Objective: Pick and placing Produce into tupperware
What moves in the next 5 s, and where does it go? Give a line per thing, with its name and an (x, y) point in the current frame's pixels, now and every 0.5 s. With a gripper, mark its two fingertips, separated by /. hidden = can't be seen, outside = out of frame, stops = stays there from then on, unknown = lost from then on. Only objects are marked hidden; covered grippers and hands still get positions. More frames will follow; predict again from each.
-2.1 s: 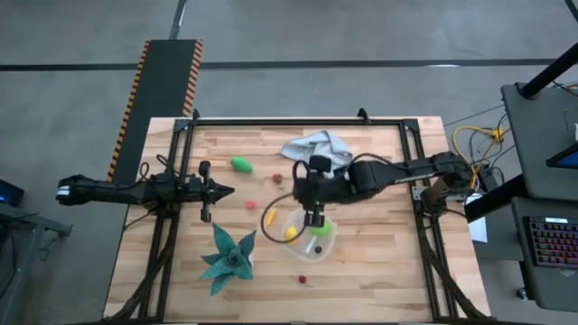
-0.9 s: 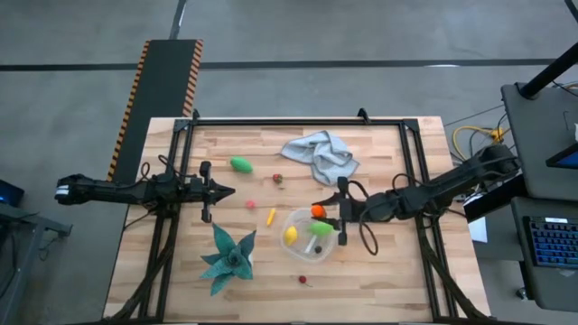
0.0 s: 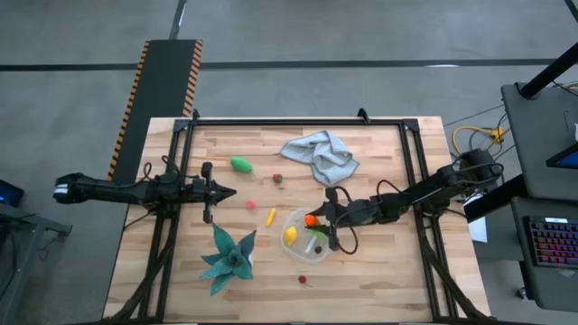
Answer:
orange toy carrot: (312, 220) (313, 227) (312, 234) hidden (312, 241) stops
robot's right gripper: (305, 225)/(305, 217) (307, 233)/(306, 224) (304, 240)/(304, 232) (302, 244)/(302, 235) (304, 243)/(304, 232) (304, 243)/(304, 232) (299, 243)/(299, 231) (303, 260)/(302, 247) (306, 288)/(306, 273) (298, 300)/(299, 287) (304, 294)/(305, 282)

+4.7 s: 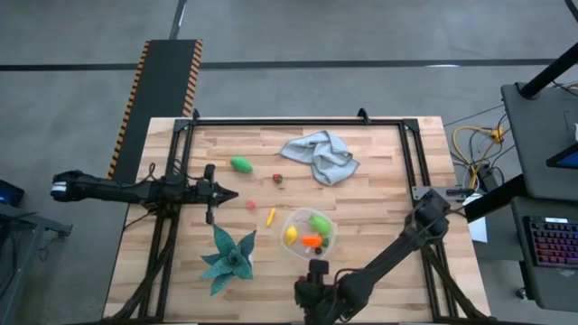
dark red cherry: hidden (303, 280) hidden hidden hidden hidden hidden hidden (299, 233) hidden hidden
robot's right gripper: (300, 298)/(301, 285) (308, 290)/(310, 278) (309, 289)/(311, 277) (308, 290)/(311, 279) (308, 289)/(309, 283) (309, 286)/(309, 286) (307, 287)/(307, 287) (306, 274)/(306, 274) (308, 246)/(308, 246) (306, 233)/(306, 233) (306, 230)/(306, 230)

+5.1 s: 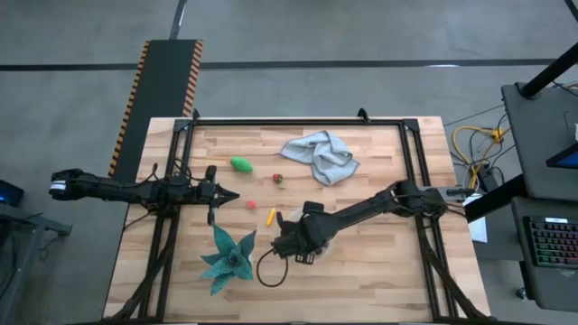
robot's left gripper: (239, 196)/(239, 196) (239, 196)/(239, 196) (239, 194)/(239, 194) (239, 195)/(239, 195) (239, 194)/(239, 194) (230, 177)/(230, 177) (246, 170)/(248, 180) (245, 142)/(248, 158) (238, 119)/(244, 134) (239, 135)/(237, 148) (242, 138)/(239, 152)
robot's right gripper: (306, 230)/(306, 230) (303, 227)/(305, 222) (296, 217)/(298, 212) (316, 248)/(314, 243) (344, 204)/(343, 200) (342, 194)/(342, 189) (339, 194)/(339, 190) (338, 196)/(338, 192) stops

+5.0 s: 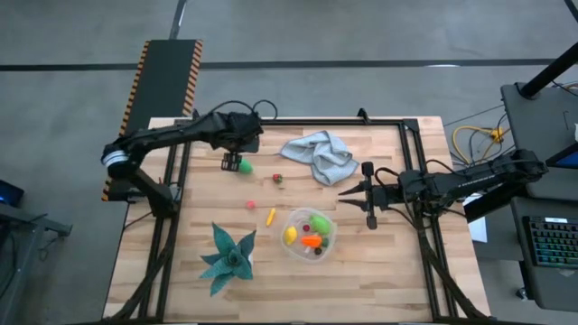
green toy cucumber: (241, 164) (241, 164) (241, 164) (241, 164) (241, 164) (241, 164) hidden hidden (303, 209) (303, 213) (303, 218)
robot's left gripper: (242, 138)/(239, 152) (245, 146)/(239, 162) (245, 155)/(239, 170) (245, 160)/(238, 174) (245, 163)/(240, 173) (245, 163)/(241, 172) (250, 159)/(246, 168) (285, 173)/(281, 184) (312, 200)/(306, 211) (313, 211)/(308, 222) (315, 217)/(310, 228)

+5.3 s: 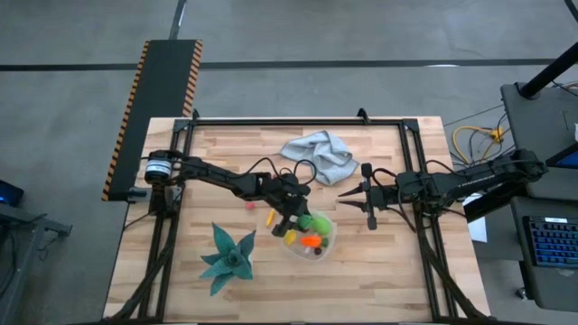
dark red cherry: (306, 229) (309, 231) (315, 234) stops
robot's left gripper: (314, 220)/(308, 230) (314, 219)/(308, 230) (315, 217)/(307, 232) (306, 199)/(300, 216) (287, 175)/(283, 190) (283, 171)/(280, 185) (282, 171)/(279, 185) (282, 175)/(280, 182) (282, 175)/(281, 181) (295, 181)/(293, 187) (305, 207)/(302, 213)

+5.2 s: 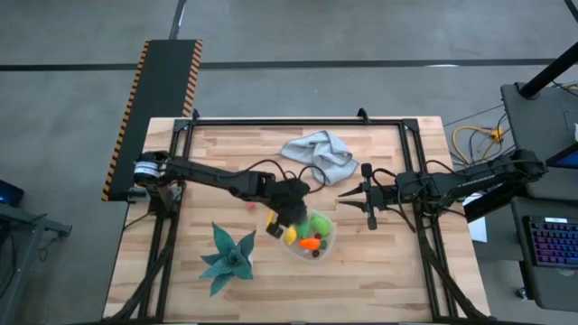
robot's left gripper: (306, 215)/(302, 222) (305, 228)/(301, 233) (305, 228)/(300, 236) (306, 225)/(299, 234) (293, 203)/(288, 213) (266, 190)/(265, 200) (256, 194)/(255, 204) (254, 197)/(253, 207) (253, 198)/(251, 208) (252, 202)/(251, 205) (258, 200)/(258, 202)

